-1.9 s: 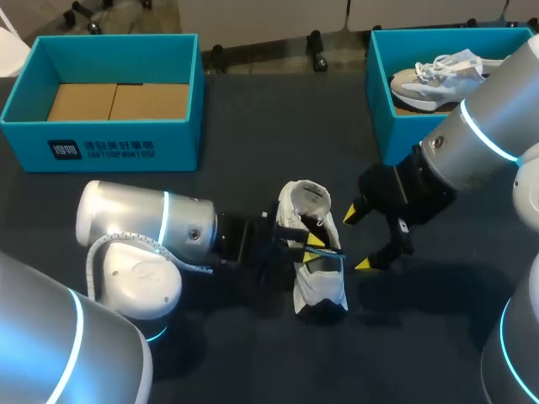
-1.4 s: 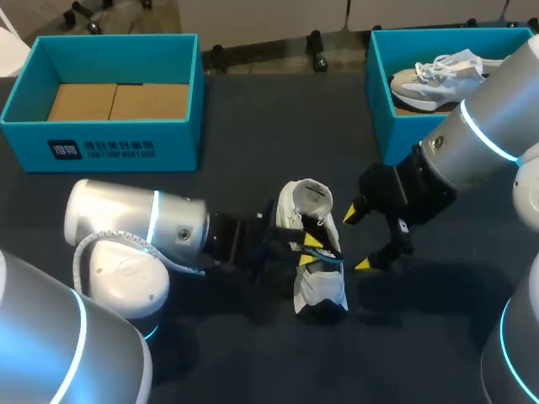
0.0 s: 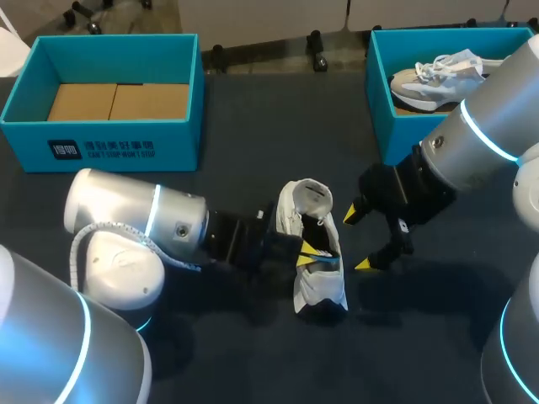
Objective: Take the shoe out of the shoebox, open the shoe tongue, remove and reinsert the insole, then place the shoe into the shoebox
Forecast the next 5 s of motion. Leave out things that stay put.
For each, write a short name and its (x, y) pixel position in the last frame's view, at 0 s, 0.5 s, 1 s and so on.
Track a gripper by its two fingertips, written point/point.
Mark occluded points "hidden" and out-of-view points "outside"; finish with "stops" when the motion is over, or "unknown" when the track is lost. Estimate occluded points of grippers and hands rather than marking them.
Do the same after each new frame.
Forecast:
robot's left gripper: (316, 255)/(316, 257) (315, 256)/(314, 258) (315, 264)/(314, 266) (320, 233)/(309, 268) (316, 221)/(295, 264) (315, 223)/(283, 259) (318, 216)/(280, 248) (320, 217)/(282, 248) (321, 219)/(279, 243) (329, 214)/(283, 230) (330, 214)/(283, 226)
robot's right gripper: (360, 269)/(349, 227) (360, 269)/(349, 227) (360, 269)/(349, 227) (360, 269)/(349, 227) (360, 269)/(349, 227) (362, 267)/(352, 225) (389, 254)/(381, 214) (432, 237)/(421, 197) (478, 211)/(461, 171) (499, 196)/(480, 156) (511, 185)/(491, 146)

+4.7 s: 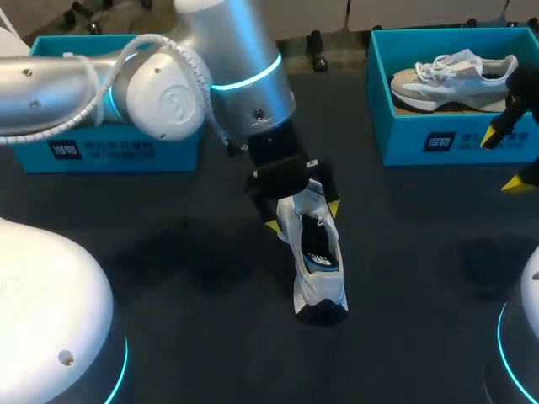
robot's left gripper: (330, 214)/(283, 229) (322, 216)/(289, 223) (299, 239)/(298, 239) (309, 244)/(308, 244) (316, 247)/(315, 247) (317, 261)/(316, 261) (316, 268)/(315, 268) (319, 275)/(318, 275) (317, 286)/(316, 286) (319, 287)/(318, 288) (316, 272)/(316, 272)

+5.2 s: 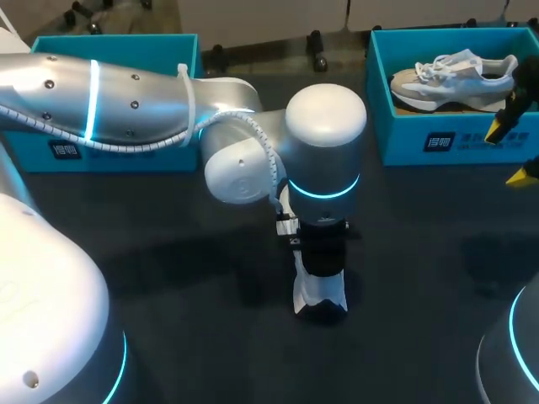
robot's left gripper: (318, 265)/(317, 265) (319, 248)/(318, 248) (322, 235)/(313, 236) (340, 236)/(297, 241) (339, 233)/(293, 239) (352, 215)/(304, 222) (340, 177)/(292, 185) (321, 164)/(298, 168) (322, 183)/(302, 184) (320, 197)/(302, 199) (318, 213)/(303, 215)

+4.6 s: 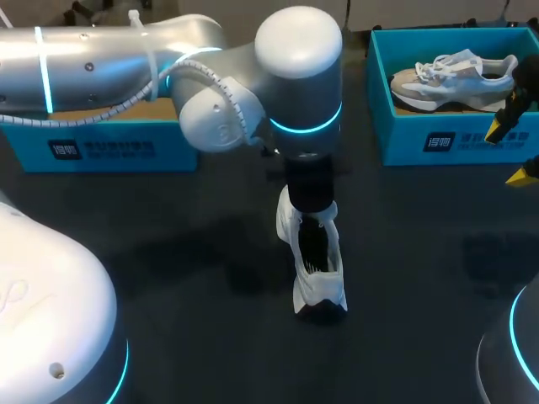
robot's left gripper: (319, 199)/(303, 201) (317, 215)/(302, 217) (321, 213)/(312, 214) (321, 226)/(305, 227) (315, 225)/(314, 225) (311, 241)/(310, 241) (313, 231)/(312, 231) (317, 228)/(294, 235) (325, 225)/(279, 241) (311, 223)/(275, 254) (300, 221)/(285, 264)

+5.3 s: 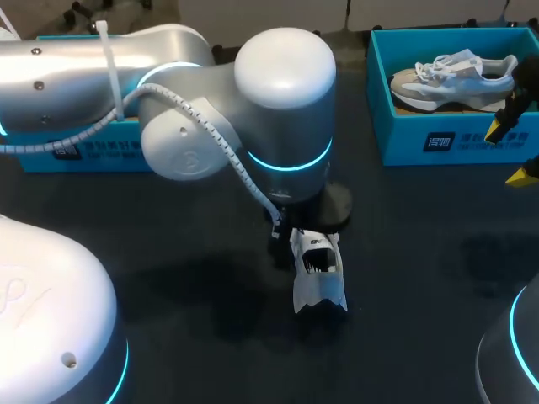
white and black sneaker: (312, 252) (312, 252) (312, 252) (312, 252) (312, 252) (312, 251) (311, 239) (311, 213) (305, 183) (300, 160) (290, 147)
robot's left gripper: (297, 222)/(288, 266) (302, 248)/(305, 294) (318, 263)/(323, 305) (318, 272)/(324, 313) (319, 281)/(325, 316) (320, 298)/(322, 315) (317, 306)/(318, 315) (316, 270)/(316, 279) (304, 231)/(304, 239) (298, 218)/(298, 228) (290, 209)/(289, 219)

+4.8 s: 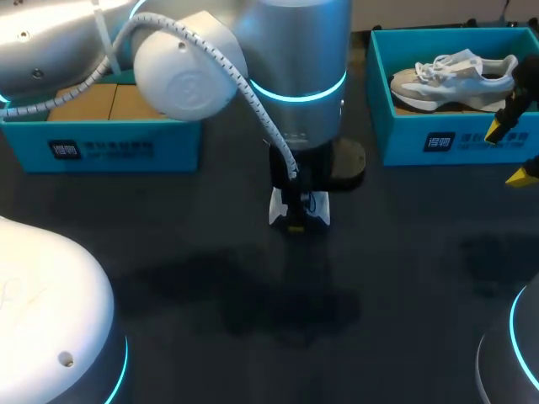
white and black sneaker: (300, 160) (275, 127) (231, 99) (195, 79) (162, 67) (120, 62) (77, 58) (54, 51) (42, 43) (35, 38) (42, 37)
robot's left gripper: (298, 218)/(297, 228) (269, 184)/(267, 193) (225, 152)/(224, 160) (185, 130)/(183, 137) (144, 114)/(141, 121) (96, 110)/(93, 117) (47, 103)/(43, 109) (9, 88)/(4, 94) (10, 78)/(6, 83) (13, 74)/(9, 79) (11, 71)/(6, 75)

